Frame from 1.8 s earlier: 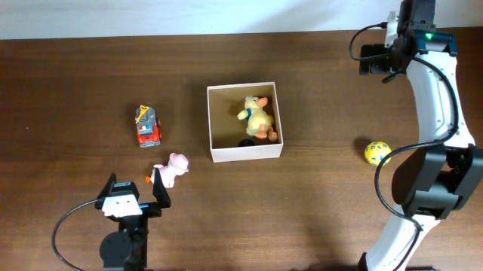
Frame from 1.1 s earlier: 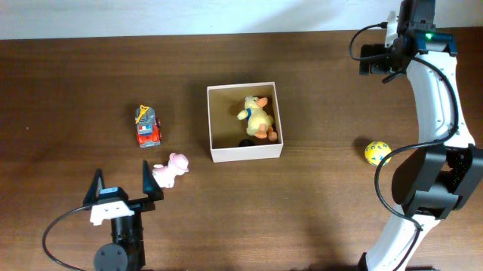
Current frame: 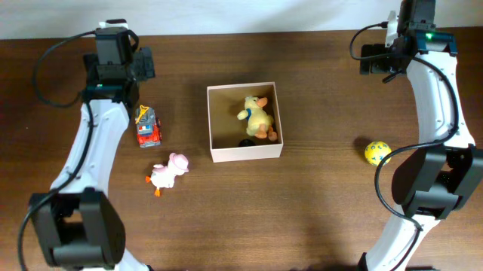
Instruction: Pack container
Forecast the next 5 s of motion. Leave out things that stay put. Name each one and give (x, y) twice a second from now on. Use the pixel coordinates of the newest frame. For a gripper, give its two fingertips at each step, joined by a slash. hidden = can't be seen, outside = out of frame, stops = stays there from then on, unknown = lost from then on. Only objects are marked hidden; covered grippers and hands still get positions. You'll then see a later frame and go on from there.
red toy fire truck: (148, 126) (148, 126) (148, 126) (148, 126) (148, 126) (148, 126) (149, 126) (149, 126) (149, 126) (142, 97) (169, 68)
robot's left gripper: (99, 59)/(139, 56) (109, 85)/(145, 83) (126, 104)/(156, 102) (128, 110)/(159, 108) (135, 121)/(164, 118) (140, 115)/(163, 113) (139, 124)/(165, 120) (139, 126)/(165, 123) (143, 129)/(164, 126) (135, 99)/(156, 97) (158, 57)/(180, 56)

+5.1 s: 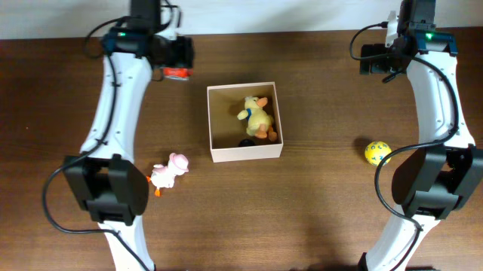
red toy fire truck: (177, 63) (211, 87) (224, 102) (227, 110) (223, 107) (223, 105) (223, 103) (223, 106) (222, 111) stops
robot's left gripper: (171, 55)/(194, 55) (205, 80)/(228, 81) (222, 94)/(244, 96) (222, 107)/(242, 109) (215, 102)/(236, 105) (215, 99)/(236, 101) (216, 97)/(238, 99) (216, 97)/(238, 99) (214, 96)/(239, 99) (208, 86)/(236, 89) (169, 96)/(207, 99)

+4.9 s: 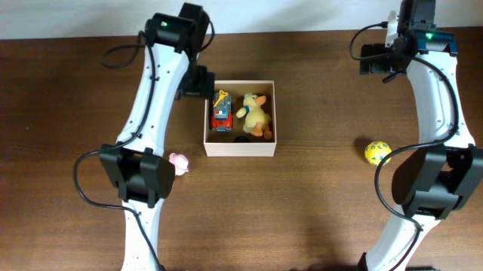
pink duck toy with hat: (168, 172) (168, 172) (168, 172) (168, 172) (168, 172) (168, 172) (169, 173) (169, 166) (170, 127) (171, 88) (201, 89)
robot's left gripper: (166, 95)/(204, 98) (180, 96)/(216, 103) (131, 72)/(176, 79) (148, 108)/(184, 120) (155, 149)/(184, 161) (161, 170)/(187, 183) (162, 174)/(178, 183) (167, 175)/(171, 177) (163, 145)/(163, 145) (167, 89)/(168, 90) (202, 85)/(202, 85)

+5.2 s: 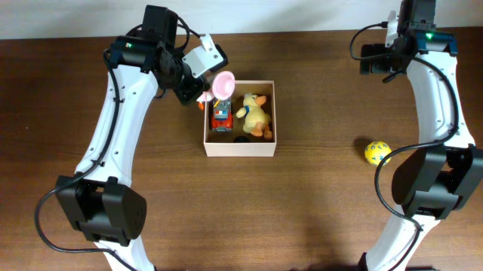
pink duck toy with hat: (214, 90) (219, 108) (225, 127) (220, 131) (216, 134) stops
open white cardboard box: (240, 118) (240, 118) (240, 118) (235, 121) (231, 123) stops
yellow plush duck: (254, 116) (255, 116) (256, 116) (252, 120) (248, 124) stops
small black round object: (241, 141) (241, 141) (241, 141) (235, 143) (228, 145) stops
robot's left gripper: (207, 86)/(207, 87) (222, 111)/(222, 111) (219, 127)/(219, 127) (218, 130)/(218, 130) (211, 123)/(224, 144) (182, 42)/(213, 62) (85, 56)/(125, 47) stops
robot's right gripper: (364, 63)/(401, 63) (364, 63)/(401, 63) (364, 63)/(401, 63) (364, 63)/(401, 63) (364, 63)/(401, 63) (364, 63)/(401, 63) (364, 63)/(401, 63) (362, 71)/(398, 72) (365, 101)/(401, 108) (362, 136)/(395, 147) (366, 146)/(377, 150)

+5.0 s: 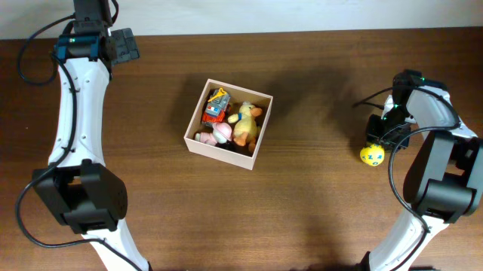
yellow ball with blue markings: (372, 154) (357, 117) (291, 87) (254, 92) (237, 100) (231, 112) stops
robot's right gripper: (366, 146)/(377, 150) (354, 111)/(361, 113) (280, 78)/(281, 78) (246, 86)/(247, 85) (230, 98)/(231, 97) (222, 107)/(235, 94) (225, 87)/(225, 87) (232, 101)/(232, 101) (230, 103)/(230, 103) (230, 112)/(230, 112) (231, 116)/(231, 116)

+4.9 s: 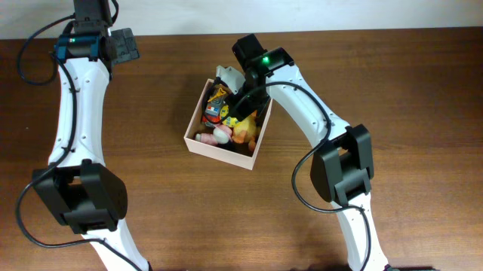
robot's right gripper: (231, 116)/(231, 116) (236, 113)/(236, 113) (238, 110)/(238, 110) (238, 109)/(238, 109) (238, 108)/(239, 107) (233, 114)/(245, 106) (233, 106)/(240, 101) (226, 111)/(226, 111) (232, 128)/(232, 128) (225, 99)/(225, 99) (235, 109)/(235, 109)

